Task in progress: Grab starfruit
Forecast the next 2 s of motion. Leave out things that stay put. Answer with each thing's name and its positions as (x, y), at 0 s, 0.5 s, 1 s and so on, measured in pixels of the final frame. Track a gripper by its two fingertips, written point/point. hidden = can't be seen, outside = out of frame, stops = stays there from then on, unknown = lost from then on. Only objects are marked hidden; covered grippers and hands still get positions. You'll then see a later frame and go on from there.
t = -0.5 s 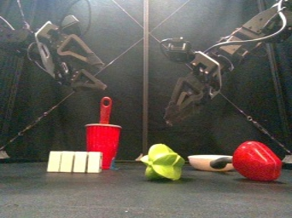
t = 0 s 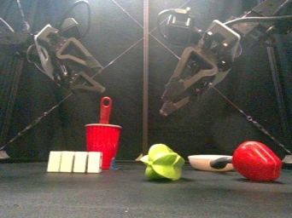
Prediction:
green starfruit: (163, 162) (163, 162) (163, 162) (163, 162) (160, 156)
right gripper: (164, 99)/(162, 113) (157, 136)/(160, 138) (165, 167)/(158, 153) (164, 172)/(159, 158) (161, 165)/(159, 153)

